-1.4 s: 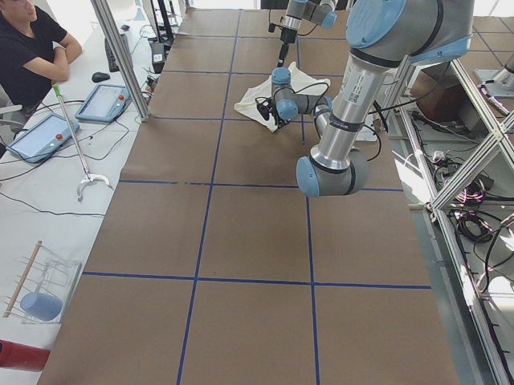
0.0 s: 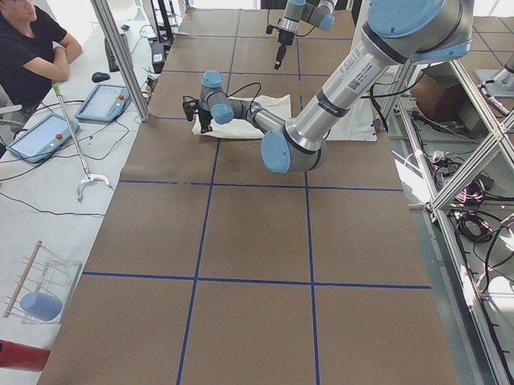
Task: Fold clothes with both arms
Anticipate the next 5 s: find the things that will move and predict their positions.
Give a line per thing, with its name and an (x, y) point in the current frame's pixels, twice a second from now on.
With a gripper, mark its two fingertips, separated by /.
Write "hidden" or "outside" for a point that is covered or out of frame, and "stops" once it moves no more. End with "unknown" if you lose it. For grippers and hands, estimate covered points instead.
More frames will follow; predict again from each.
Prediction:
robot's left gripper: (205, 134)/(205, 133) (195, 130)/(194, 130) (192, 138)/(191, 125) (208, 129)/(207, 113) (223, 122)/(223, 105) (225, 121)/(225, 105) (225, 122)/(225, 106) (227, 122)/(226, 105) (227, 121)/(227, 104) (227, 121)/(227, 105) (233, 124)/(232, 107)
robot's right gripper: (276, 70)/(278, 68) (274, 73)/(276, 70) (270, 82)/(273, 77) (272, 96)/(274, 86) (278, 108)/(279, 97) (282, 109)/(282, 97) (280, 106)/(280, 93) (278, 96)/(277, 84) (270, 90)/(269, 77) (248, 95)/(248, 83) (246, 91)/(247, 80)

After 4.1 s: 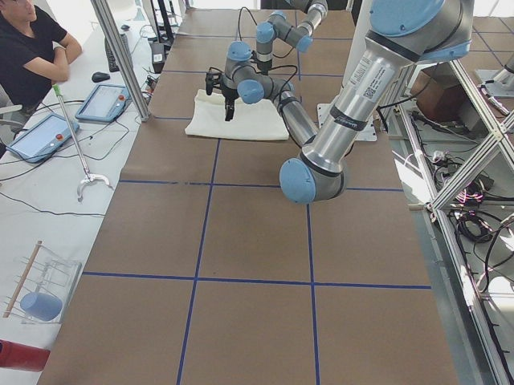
robot's left gripper: (227, 121)/(227, 104) (227, 121)/(227, 105) (238, 125)/(236, 108) (271, 130)/(262, 116) (286, 138)/(276, 126) (288, 141)/(278, 130) (285, 138)/(282, 134) (288, 129)/(288, 129) stops
robot's right gripper: (266, 90)/(266, 78) (246, 95)/(246, 83) (249, 90)/(249, 79) (258, 82)/(259, 73) (259, 81)/(261, 72) (259, 81)/(260, 72) (259, 81)/(260, 72) (262, 83)/(264, 74) (277, 99)/(283, 91) (281, 103)/(290, 95) (286, 105)/(294, 97)

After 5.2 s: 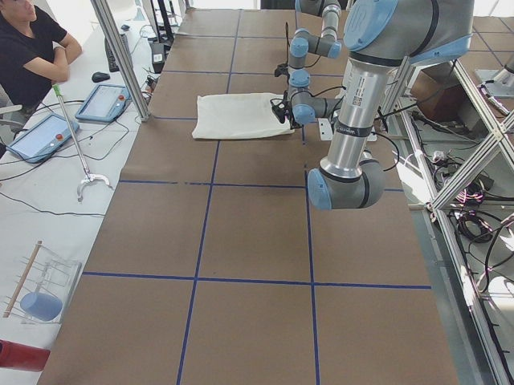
cream cloth garment: (243, 116) (243, 116) (243, 116) (243, 116) (243, 116) (243, 116) (247, 117) (253, 120) (252, 122) (243, 123) (233, 124)
robot's left gripper: (292, 129)/(292, 129) (292, 128)/(292, 128) (292, 129)/(292, 128) (292, 127)/(292, 127) (292, 128)/(292, 127) (292, 127)/(292, 127) (305, 123)/(305, 123) (314, 120)/(314, 119) (275, 113)/(275, 112) (239, 123)/(239, 123) (222, 133)/(222, 133)
robot's right gripper: (288, 106)/(296, 97) (287, 106)/(295, 97) (285, 105)/(293, 96) (285, 105)/(294, 97) (289, 104)/(290, 103) (289, 103)/(289, 103) (296, 99)/(296, 98) (298, 96)/(299, 96) (264, 90)/(264, 90) (227, 98)/(227, 98) (218, 103)/(218, 103)

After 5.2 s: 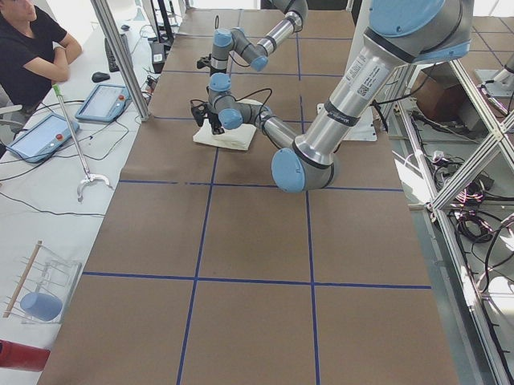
robot's left gripper: (215, 134)/(215, 134) (198, 134)/(192, 121) (198, 133)/(191, 116) (200, 133)/(194, 115) stops
robot's right gripper: (215, 102)/(217, 100) (206, 97)/(214, 90) (212, 96)/(220, 88) (230, 107)/(235, 98) (234, 111)/(239, 103) (236, 111)/(238, 107) (236, 110)/(237, 108) (229, 104)/(229, 104) (218, 93)/(218, 93) (215, 93)/(217, 90) (206, 80)/(213, 73)

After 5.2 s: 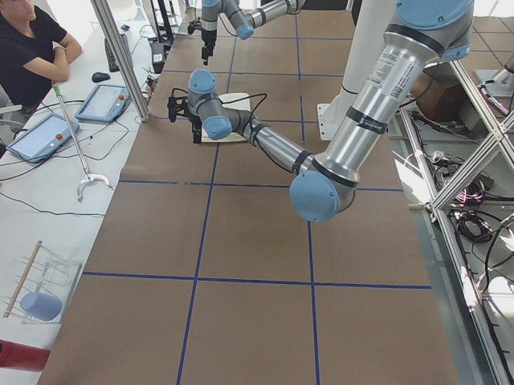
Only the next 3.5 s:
robot's left gripper: (196, 141)/(196, 122) (169, 198)/(180, 178) (187, 276)/(203, 250) (196, 300)/(209, 271) (212, 269)/(218, 241) (220, 266)/(225, 239) stops
robot's right gripper: (207, 66)/(212, 58) (224, 24)/(225, 16) (250, 5)/outside (256, 6)/outside (256, 7)/(257, 0) stops

